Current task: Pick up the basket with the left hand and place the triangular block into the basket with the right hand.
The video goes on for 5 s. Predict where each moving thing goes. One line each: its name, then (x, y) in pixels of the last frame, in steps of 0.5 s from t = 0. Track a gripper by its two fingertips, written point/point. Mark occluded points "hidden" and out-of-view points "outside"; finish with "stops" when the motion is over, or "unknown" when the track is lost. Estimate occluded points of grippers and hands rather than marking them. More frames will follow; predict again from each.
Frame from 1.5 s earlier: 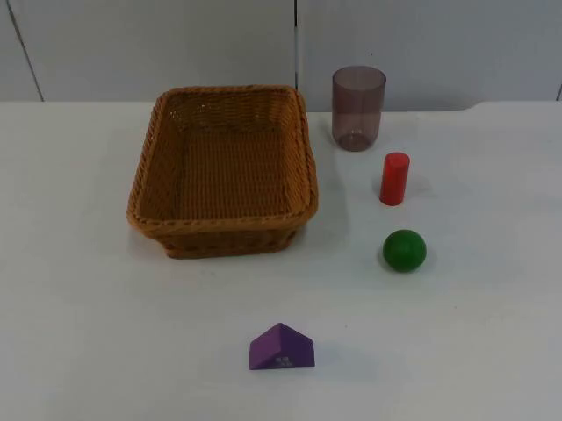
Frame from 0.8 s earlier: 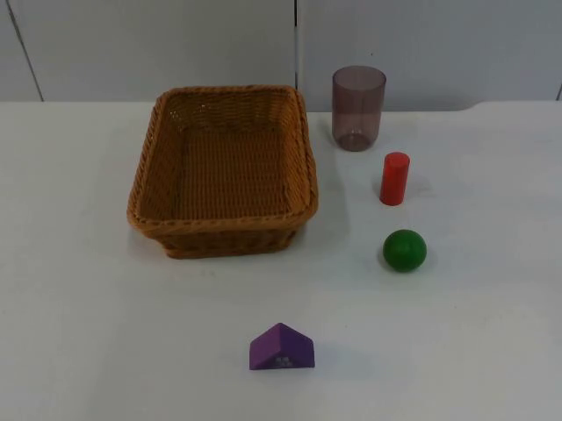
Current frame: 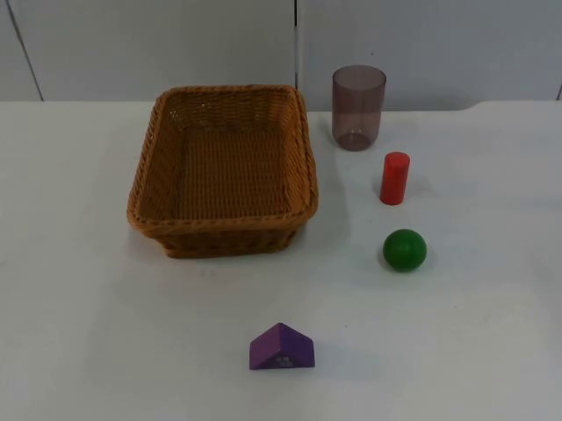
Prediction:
brown wicker basket: (223, 171) (223, 171) (223, 171) (223, 171) (223, 171) (216, 164) (173, 138) (111, 166) (51, 217) stops
left gripper: outside outside (33, 163)/(133, 155) (70, 172)/(154, 168) (115, 182)/(179, 183) (146, 176)/(170, 179) (99, 149)/(123, 151) outside outside outside outside
right gripper: outside outside outside outside outside outside outside outside outside (470, 223)/(508, 177) (402, 281)/(430, 232)

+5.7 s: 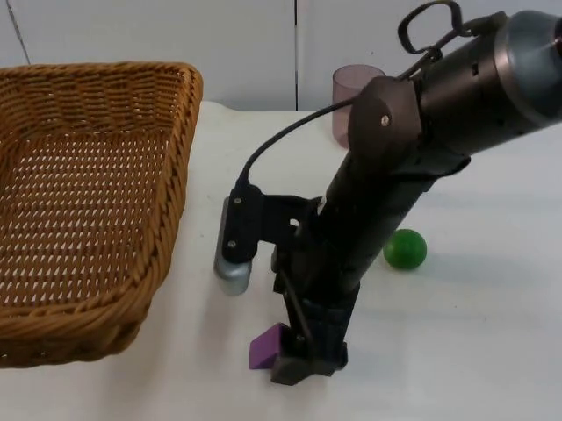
brown wicker basket: (53, 213) (52, 212) (52, 211) (51, 210) (51, 210) (51, 211) (52, 212) (51, 211) (51, 211) (113, 225) (154, 247)
purple triangular block: (282, 348) (307, 324) (332, 300) (357, 275) (414, 117) (228, 28) (110, 164) (107, 165) (107, 165) (165, 181) (204, 207)
left gripper: outside outside outside outside outside outside outside outside outside (39, 246)/(63, 242) (54, 258)/(103, 249)
right gripper: (284, 382)/(293, 328) (306, 353)/(314, 308) (327, 324)/(334, 287) (349, 296)/(355, 267) (389, 125)/(407, 110) outside (47, 158)/(89, 164) (60, 29)/(84, 11) outside outside outside

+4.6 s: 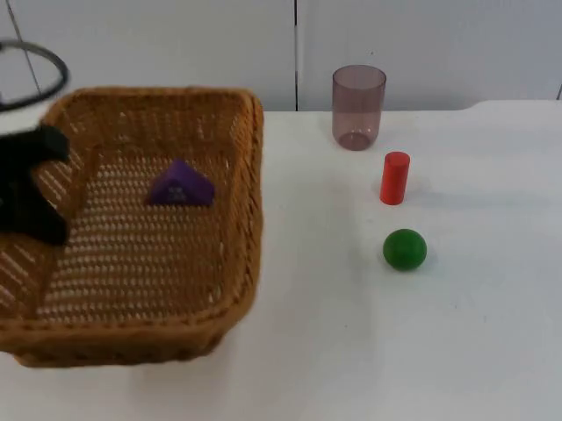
brown wicker basket: (129, 228) (160, 251) (191, 274) (197, 279) stops
purple triangular block: (180, 185) (210, 212) (239, 239) (245, 245) stops
left gripper: (39, 246)/(63, 242) (58, 260)/(114, 250) (77, 274)/(164, 259) (32, 118)/(138, 100) outside outside outside outside outside outside outside

